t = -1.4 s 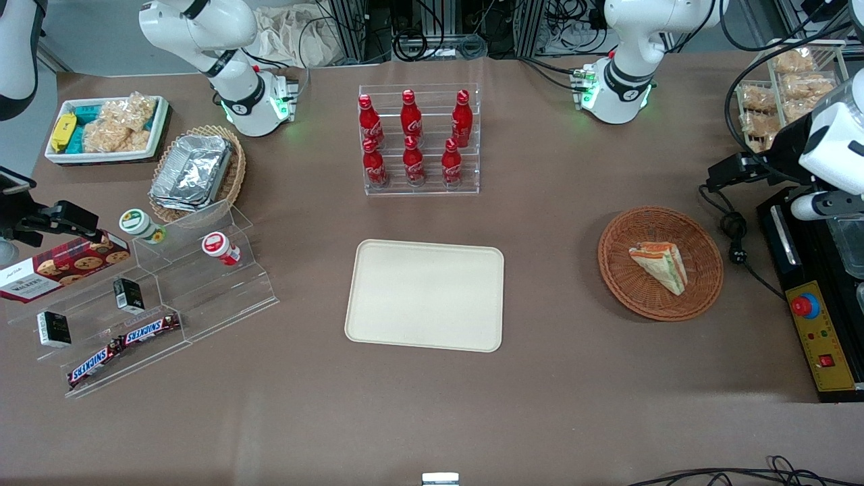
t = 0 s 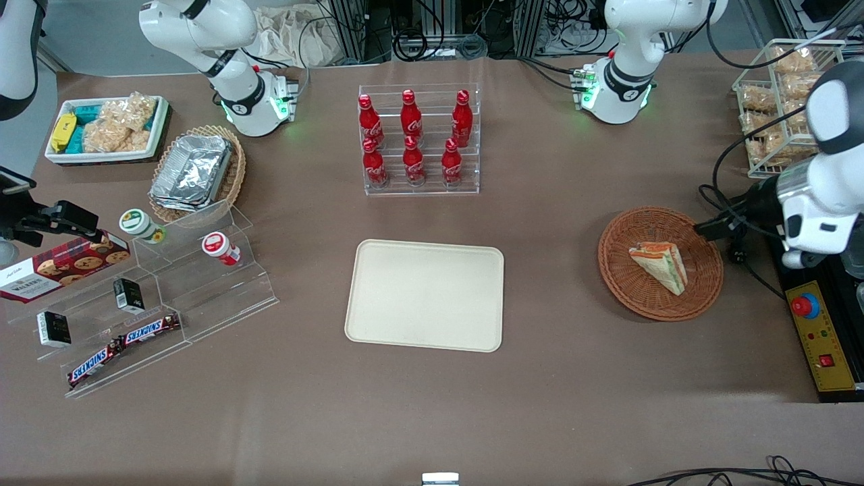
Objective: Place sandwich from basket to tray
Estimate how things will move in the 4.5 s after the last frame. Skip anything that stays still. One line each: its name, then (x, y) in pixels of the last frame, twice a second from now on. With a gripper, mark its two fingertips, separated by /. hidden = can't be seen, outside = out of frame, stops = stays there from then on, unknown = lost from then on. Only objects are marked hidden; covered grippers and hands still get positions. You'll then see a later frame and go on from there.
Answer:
wrapped triangular sandwich: (660, 265) (660, 265) (660, 265) (660, 265) (670, 261) (609, 244) (531, 264) (495, 287) stops
right gripper: (698, 234)/(697, 224) (682, 247)/(686, 237) (667, 261)/(675, 251) (653, 273)/(666, 262) (667, 266)/(678, 254) (598, 238)/(617, 229) (520, 256)/(542, 257) (485, 283)/(505, 284) (484, 288)/(505, 290) (517, 291)/(530, 296)

